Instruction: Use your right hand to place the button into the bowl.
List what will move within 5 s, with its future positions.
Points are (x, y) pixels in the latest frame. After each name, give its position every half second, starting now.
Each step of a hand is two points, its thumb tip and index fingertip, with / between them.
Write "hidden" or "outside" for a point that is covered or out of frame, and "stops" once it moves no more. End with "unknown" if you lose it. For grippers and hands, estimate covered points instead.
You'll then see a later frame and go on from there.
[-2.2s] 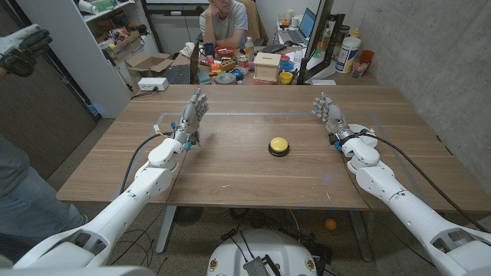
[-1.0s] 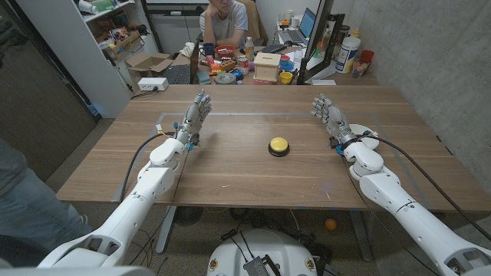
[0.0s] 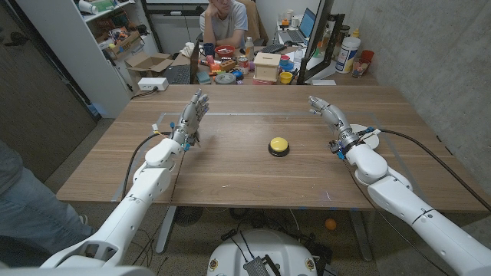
right robot hand: (310, 98)/(311, 97) (302, 102)/(305, 97) (292, 108)/(296, 98) (282, 115)/(286, 100) (276, 122)/(279, 104) (271, 129)/(275, 107) (268, 135)/(271, 111) (269, 140)/(270, 114) (269, 145)/(269, 117) (269, 148)/(267, 121) (268, 151)/(265, 125)
gloved human hand: outside outside outside outside outside outside outside outside (0, 70)/(11, 60) (5, 66)/(15, 63) (11, 61)/(21, 67)

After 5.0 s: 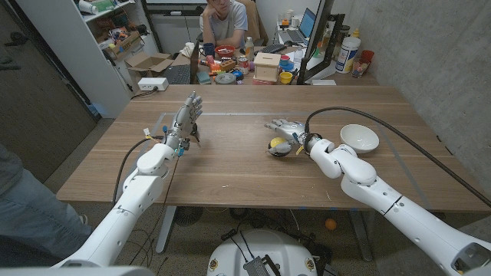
yellow button with black base: (278, 146) (278, 146) (278, 146) (279, 146) (280, 146) (280, 145) (281, 142) (282, 139) (284, 134) (286, 126) (296, 120)
right robot hand: (268, 151)/(265, 125) (269, 154)/(265, 130) (268, 156)/(267, 136) (269, 155)/(267, 139) (271, 153)/(267, 142) (271, 152)/(267, 142) (272, 149)/(267, 138) (273, 145)/(268, 135) (275, 140)/(270, 129) (278, 134)/(273, 122) (286, 126)/(281, 115)
gloved human hand: (11, 61)/(21, 67) (17, 67)/(25, 74) (23, 77)/(27, 83) (19, 80)/(24, 84) (14, 83)/(20, 85) (9, 79)/(16, 81) outside outside outside outside (2, 49)/(11, 48)

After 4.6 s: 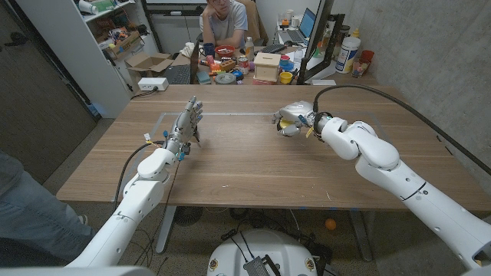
yellow button with black base: (287, 125) (298, 119) (310, 117) (322, 117) (334, 118) (345, 120) (352, 125) (357, 129) (360, 134) (361, 138) (360, 138)
left robot hand: (195, 97)/(200, 102) (194, 97)/(200, 103) (195, 97)/(201, 103) (196, 96)/(202, 103) (198, 96)/(204, 103) (199, 95)/(204, 102) (200, 94)/(205, 101) (202, 94)/(207, 100) (204, 94)/(208, 100) stops
right robot hand: (278, 133)/(273, 121) (288, 124)/(283, 113) (299, 121)/(295, 111) (310, 120)/(307, 110) (321, 120)/(319, 111) (332, 122)/(330, 112) (339, 125)/(338, 115) (343, 128)/(343, 118) (346, 132)/(347, 122) (346, 136)/(347, 126) (345, 137)/(347, 126)
gloved human hand: outside (2, 49)/(11, 48) (5, 53)/(18, 50) (8, 60)/(26, 53) (10, 67)/(33, 56) (11, 71)/(38, 62) (15, 76)/(45, 68) (18, 82)/(49, 74) (21, 88)/(54, 79) stops

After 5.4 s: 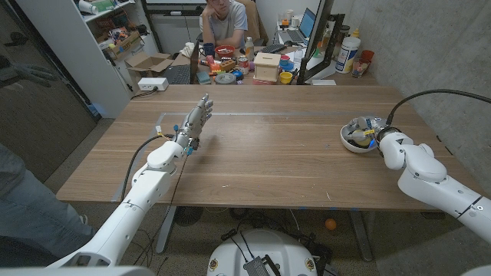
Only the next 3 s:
right robot hand: (344, 137)/(347, 126) (344, 134)/(347, 123) (344, 132)/(348, 120) (343, 128)/(348, 115) (342, 119)/(346, 106) (338, 106)/(342, 95) (333, 94)/(338, 84)
gloved human hand: (22, 88)/(57, 78) (18, 83)/(52, 71) (16, 80)/(51, 67) (10, 73)/(44, 57) (3, 60)/(34, 41) (1, 47)/(21, 30) (0, 33)/(7, 20)

